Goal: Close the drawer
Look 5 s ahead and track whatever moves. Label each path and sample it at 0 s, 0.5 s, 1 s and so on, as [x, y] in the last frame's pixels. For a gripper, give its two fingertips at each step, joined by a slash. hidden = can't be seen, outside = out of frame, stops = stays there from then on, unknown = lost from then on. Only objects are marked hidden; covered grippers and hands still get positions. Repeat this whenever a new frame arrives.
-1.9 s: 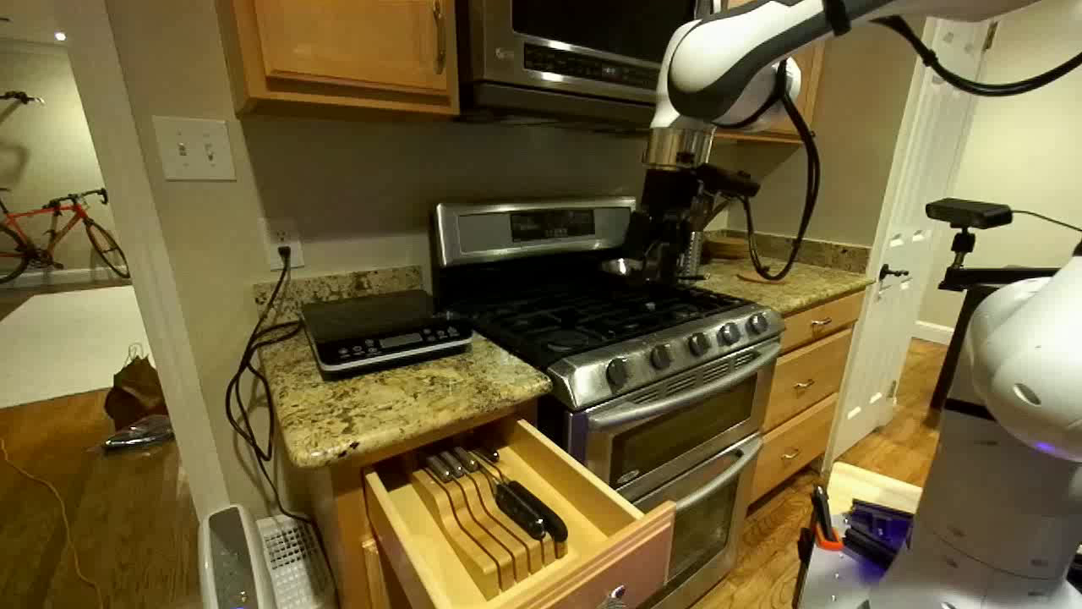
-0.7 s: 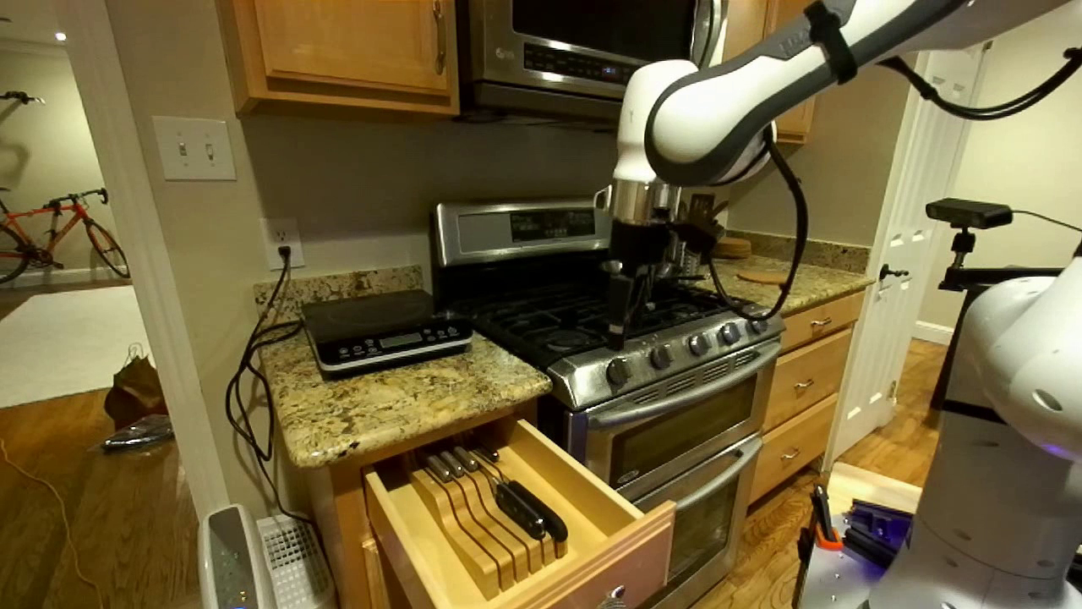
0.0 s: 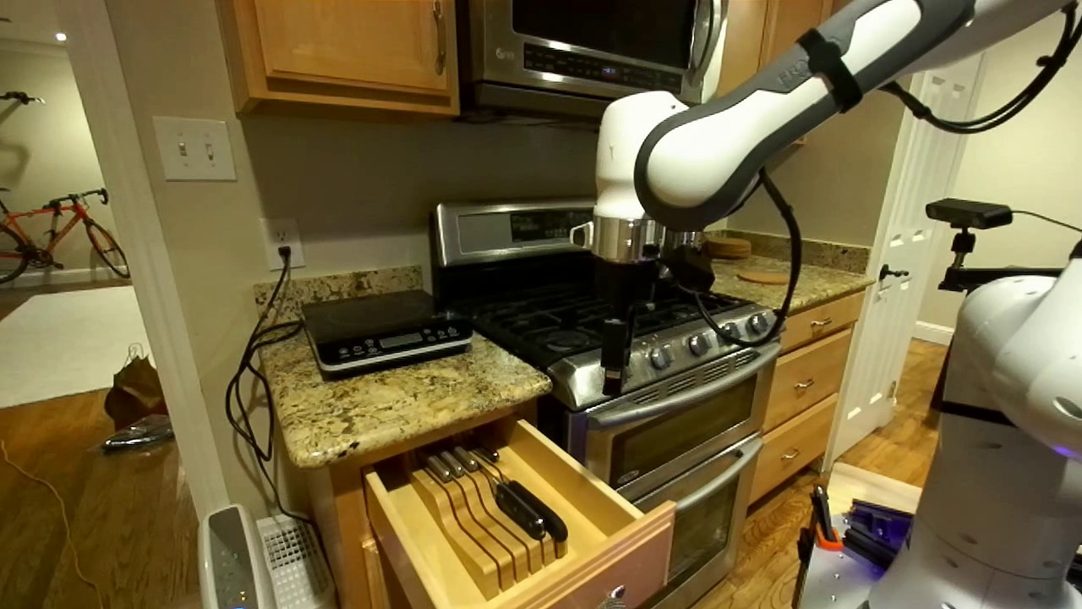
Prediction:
wooden knife drawer: [514, 528] [514, 528] [514, 528] [514, 528] [514, 528] [514, 528] [509, 525] [504, 523] [489, 514] stops
gripper: [621, 362]/[613, 389] [613, 374]/[610, 405] [569, 439]/[586, 487] [555, 469]/[578, 522] [555, 497]/[586, 555] [535, 557]/outside [516, 582]/outside [506, 576]/[516, 591] [478, 537]/[486, 549] [469, 523]/[477, 536] [474, 528]/[483, 543]

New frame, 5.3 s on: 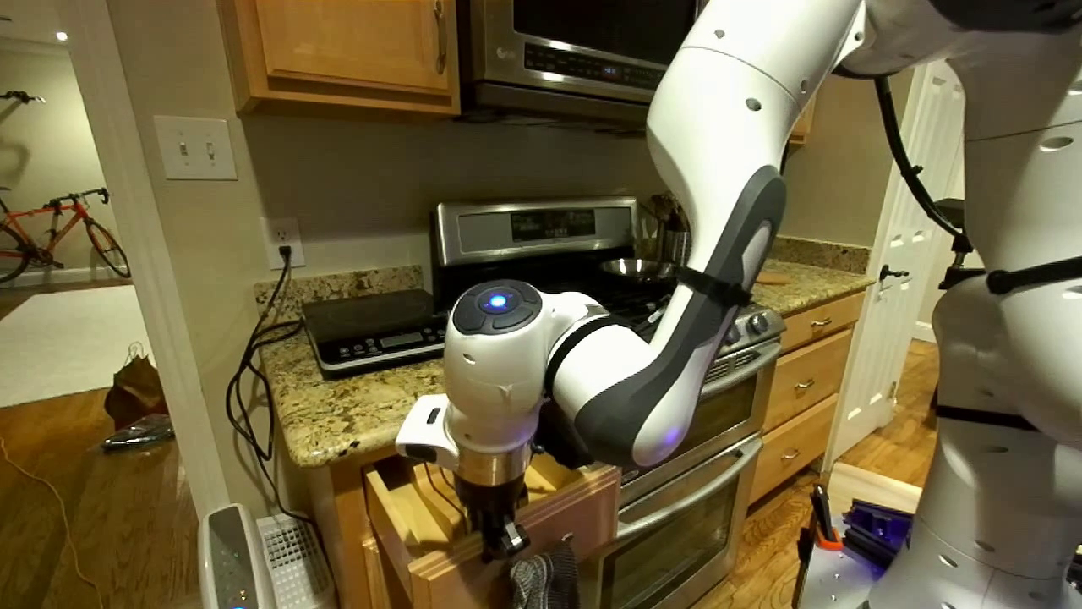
wooden knife drawer: [489, 514] [489, 514] [489, 514] [489, 514] [489, 514] [489, 514] [489, 514] [489, 514] [488, 514] [478, 506] [462, 492]
gripper: [478, 534]/[488, 551] [465, 503]/[485, 536] [465, 503]/[485, 536] [465, 503]/[485, 536] [451, 491]/[480, 540] [427, 462]/[461, 522] [451, 514]/[469, 545] [491, 574]/[492, 575] [493, 561]/[495, 564] [472, 513]/[474, 516] [438, 483]/[440, 485]

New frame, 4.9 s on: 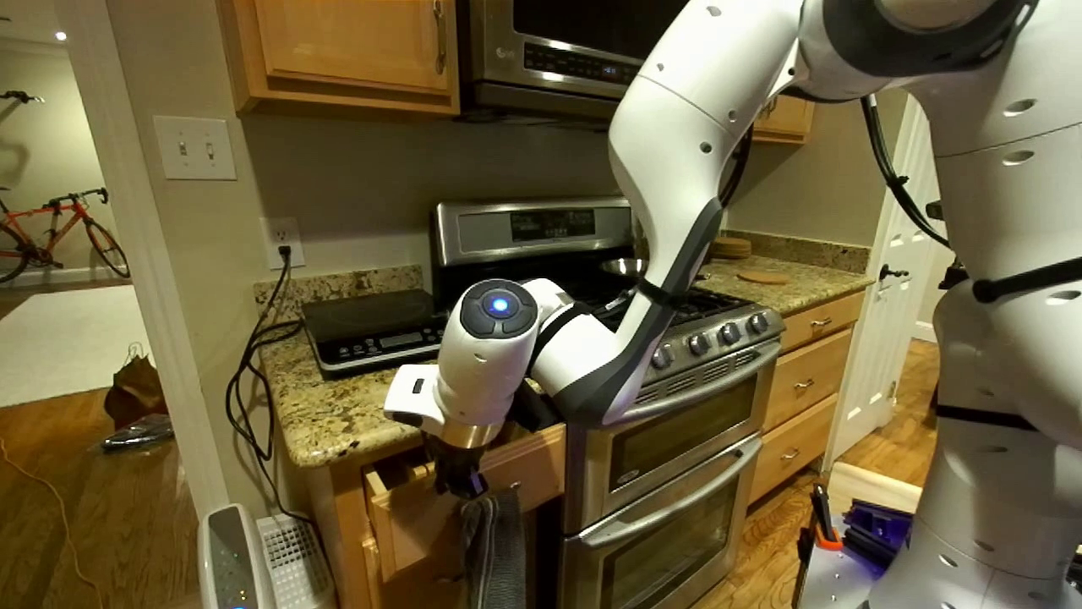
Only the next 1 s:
gripper: [442, 483]/[443, 486] [415, 475]/[417, 477] [412, 506]/[413, 508]

